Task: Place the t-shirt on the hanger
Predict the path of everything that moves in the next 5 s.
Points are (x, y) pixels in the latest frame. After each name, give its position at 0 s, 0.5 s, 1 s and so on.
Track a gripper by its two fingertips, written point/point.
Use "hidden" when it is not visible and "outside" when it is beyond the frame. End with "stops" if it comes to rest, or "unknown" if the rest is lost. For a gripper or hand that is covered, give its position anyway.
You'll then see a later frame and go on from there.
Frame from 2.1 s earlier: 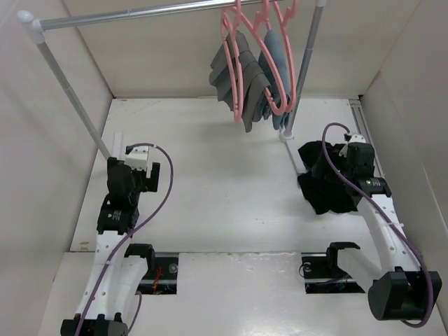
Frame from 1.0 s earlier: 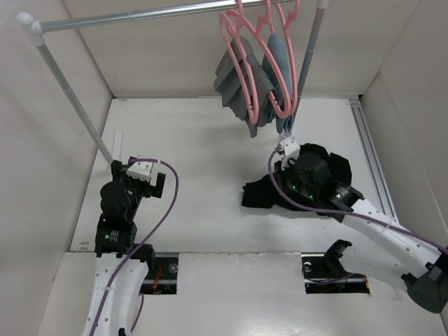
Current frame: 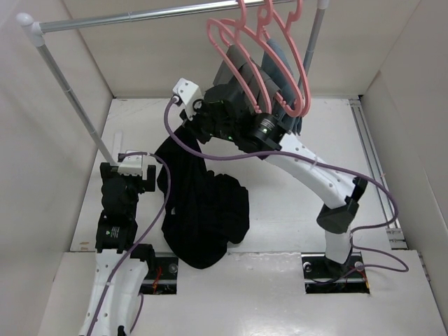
black t-shirt: (202, 202) (202, 208) (200, 207) (198, 202) (196, 185) (185, 183) (183, 183) (182, 183) (188, 182) stops
robot's left gripper: (116, 167)/(147, 169) (139, 160)/(165, 173) (176, 165)/(191, 183) (181, 174)/(182, 175) (167, 200)/(167, 202) (179, 194)/(180, 222) (165, 198)/(165, 221) (173, 217)/(173, 218) (189, 205)/(184, 232) (172, 169)/(190, 195) (172, 169)/(191, 194)
robot's right gripper: (186, 125)/(186, 125) (202, 188)/(212, 166) (235, 241)/(243, 224) (236, 206)/(236, 206) (201, 123)/(201, 123) (198, 165)/(210, 145) (230, 199)/(243, 184) (236, 171)/(236, 171) (209, 152)/(220, 137) (202, 165)/(213, 141) (249, 67)/(268, 48)

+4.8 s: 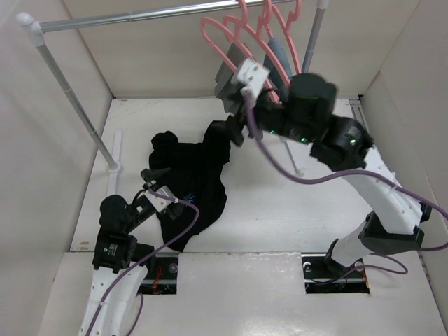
black t-shirt: (190, 183) (190, 183) (190, 183) (190, 183) (190, 183) (190, 183) (183, 186) (170, 191) stops
pink hanger: (241, 60) (241, 60) (240, 57) (228, 58) (219, 79) (224, 111) (241, 155) (246, 189) (255, 197) (259, 200) (251, 198)
robot's left gripper: (170, 168)/(190, 192) (172, 171)/(191, 196) (172, 172)/(191, 196) (171, 170)/(190, 194) (176, 161)/(192, 180) (190, 155)/(200, 175) (189, 187)/(189, 188) (152, 198)/(153, 207) (201, 171)/(203, 192) (195, 174)/(197, 188) (195, 174)/(195, 175)
robot's right gripper: (213, 122)/(227, 96) (247, 67)/(259, 56) (244, 69)/(253, 62) (242, 72)/(243, 71) (228, 73)/(228, 72) (240, 127)/(241, 126) (259, 155)/(259, 154) (260, 195)/(261, 194) (272, 206)/(272, 205) (275, 210)/(276, 209) (271, 213)/(272, 212)

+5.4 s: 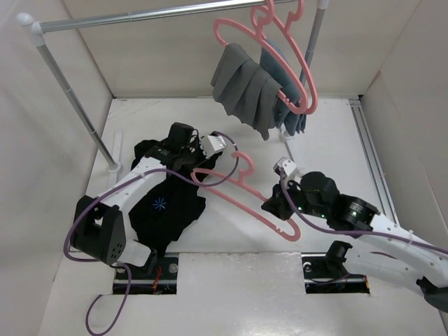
black t-shirt: (169, 192) (169, 192) (174, 185) (178, 176) (182, 177) (185, 180) (185, 183) (186, 183) (187, 185) (188, 191) (188, 192)
pink hanger: (245, 197) (246, 191) (238, 169) (232, 157) (225, 161) (218, 165) (214, 165) (217, 165) (222, 169) (226, 179) (227, 180)
robot's left gripper: (202, 159)/(202, 160) (201, 164)/(201, 165) (214, 142)/(214, 143) (212, 138)/(212, 139) (216, 164)/(217, 171) (188, 136)/(200, 166) (188, 137)/(198, 165) (186, 132)/(198, 161) (196, 145)/(197, 160) (199, 166)/(199, 168) (207, 167)/(206, 169)
robot's right gripper: (261, 206)/(262, 205) (259, 198)/(259, 198) (247, 176)/(248, 176) (246, 162)/(247, 162) (242, 157)/(243, 156) (235, 165)/(235, 164) (228, 171)/(228, 170) (230, 172)/(231, 172) (236, 179)/(236, 178) (240, 184)/(241, 183) (240, 186)/(241, 185)

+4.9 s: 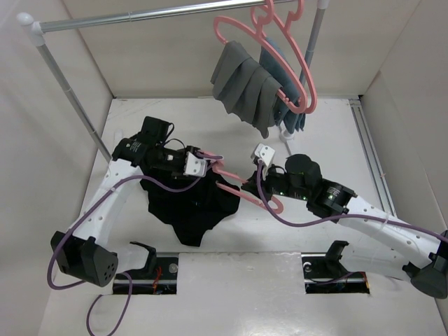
black t-shirt: (188, 192) (188, 192) (187, 190) (187, 189) (186, 189) (185, 189) (184, 190) (185, 190) (186, 189) (203, 189) (207, 192)
pink hanger: (227, 180) (227, 180) (212, 162) (211, 155) (210, 153) (210, 152) (209, 153) (209, 152) (210, 149) (212, 168) (203, 178)
robot's left gripper: (206, 166)/(205, 174) (206, 169)/(205, 172) (192, 163)/(192, 166) (189, 160)/(189, 162) (190, 160)/(191, 162) (191, 156)/(192, 158) (190, 161)/(191, 163) (192, 159)/(193, 161) (192, 153)/(193, 155) (192, 174)/(193, 176) (186, 180)/(186, 182)
robot's right gripper: (240, 186)/(240, 185) (241, 185)/(242, 184) (234, 162)/(251, 147) (239, 171)/(254, 166) (216, 178)/(229, 176) (226, 165)/(242, 165) (223, 175)/(238, 177) (215, 177)/(228, 178) (208, 183)/(210, 183) (255, 173)/(255, 173) (276, 167)/(276, 167)

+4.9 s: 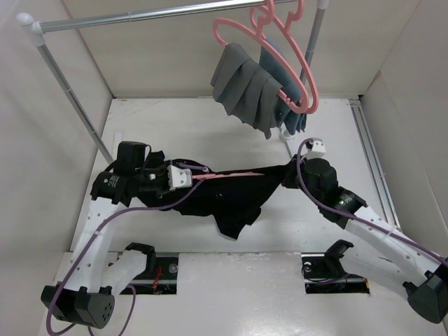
black t-shirt: (208, 192) (205, 192) (206, 193) (208, 194) (208, 194) (211, 195) (234, 201) (249, 189) (217, 142) (196, 168) (199, 189)
pink hanger: (204, 176) (198, 185) (199, 183) (201, 177) (202, 178) (206, 176) (230, 170) (244, 146) (215, 91) (177, 113) (170, 121)
robot's left gripper: (186, 180)/(186, 182) (193, 184)/(193, 186) (196, 185)/(195, 187) (195, 180)/(195, 182) (194, 178)/(194, 181) (193, 175)/(193, 178) (187, 162)/(189, 166) (168, 139)/(183, 161) (165, 128)/(188, 158) (171, 151)/(191, 179) (164, 154)/(187, 175)
robot's right gripper: (277, 169)/(277, 169) (237, 162)/(241, 156) (231, 189)/(237, 168) (220, 186)/(221, 182) (220, 182)/(223, 173) (215, 183)/(216, 182) (242, 175)/(243, 173) (259, 160)/(260, 159) (224, 107)/(225, 106) (183, 135)/(184, 134) (172, 136)/(174, 136)

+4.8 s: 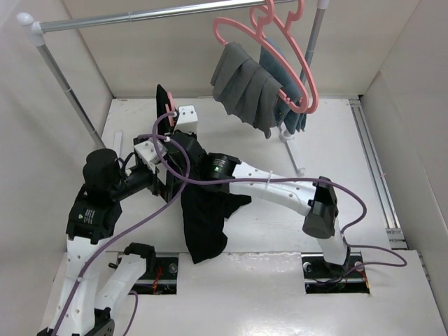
black t-shirt: (199, 189) (198, 188) (191, 177) (189, 172) (190, 171) (188, 164) (186, 170) (187, 174) (190, 175) (162, 161) (132, 148)
pink hanger: (170, 121) (169, 120) (167, 108) (168, 102) (171, 101) (175, 97) (172, 110) (174, 122) (173, 124) (132, 106) (93, 87)
robot's left gripper: (169, 157)/(189, 179) (158, 148)/(182, 169) (161, 153)/(182, 178) (161, 154)/(184, 176) (158, 146)/(181, 167) (167, 154)/(169, 156) (162, 165)/(165, 166) (161, 165)/(163, 166) (158, 165)/(160, 165) (116, 150)/(119, 150) (94, 131)/(97, 131)
robot's right gripper: (174, 137)/(175, 137) (170, 137)/(171, 137) (163, 126)/(164, 126) (162, 120)/(163, 120) (165, 118)/(166, 118) (168, 115)/(170, 115) (159, 125)/(165, 125) (153, 138)/(178, 132) (161, 121)/(188, 114) (182, 125)/(209, 115) (195, 119)/(223, 107)

